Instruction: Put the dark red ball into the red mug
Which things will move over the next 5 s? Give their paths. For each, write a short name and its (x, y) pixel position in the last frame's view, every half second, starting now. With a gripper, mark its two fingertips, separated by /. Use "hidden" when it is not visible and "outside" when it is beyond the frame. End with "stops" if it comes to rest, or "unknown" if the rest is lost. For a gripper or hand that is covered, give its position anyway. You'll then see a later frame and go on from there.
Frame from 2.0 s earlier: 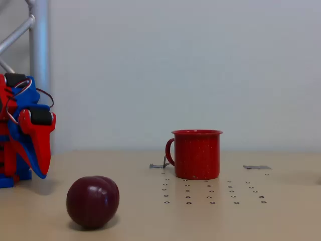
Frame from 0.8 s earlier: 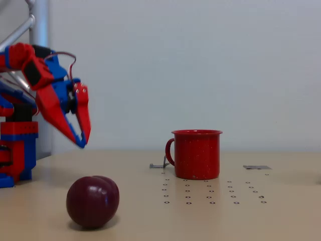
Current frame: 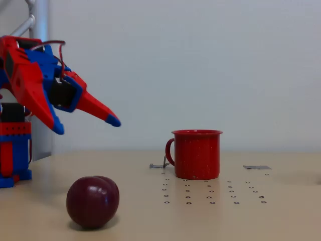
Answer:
dark red ball: (93, 202) (93, 202) (93, 202) (93, 202) (93, 202) (93, 202) (92, 199) (92, 196) (91, 193) (108, 156) (126, 120)
gripper: (64, 132)/(123, 133) (43, 158)/(116, 160) (62, 175)/(131, 171) (71, 179)/(136, 176) (69, 196)/(130, 195) (66, 213)/(125, 209) (69, 218)/(123, 214) (70, 219)/(119, 215) (72, 214)/(124, 202) (111, 149)/(153, 134) (128, 108)/(157, 93)

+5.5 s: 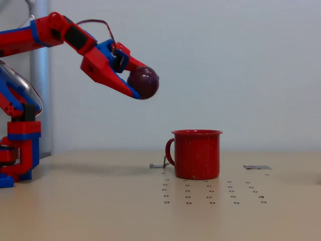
dark red ball: (143, 83) (159, 94) (174, 105) (190, 116) hidden hidden hidden hidden hidden hidden hidden
gripper: (141, 99)/(161, 84) (168, 110)/(181, 96) (180, 130)/(191, 116) (190, 130)/(200, 115) (200, 111)/(206, 100) (166, 112)/(166, 112) (132, 135)/(132, 135) (92, 153)/(92, 153) (88, 157)/(88, 157) (76, 178)/(76, 178) (77, 179)/(77, 179)

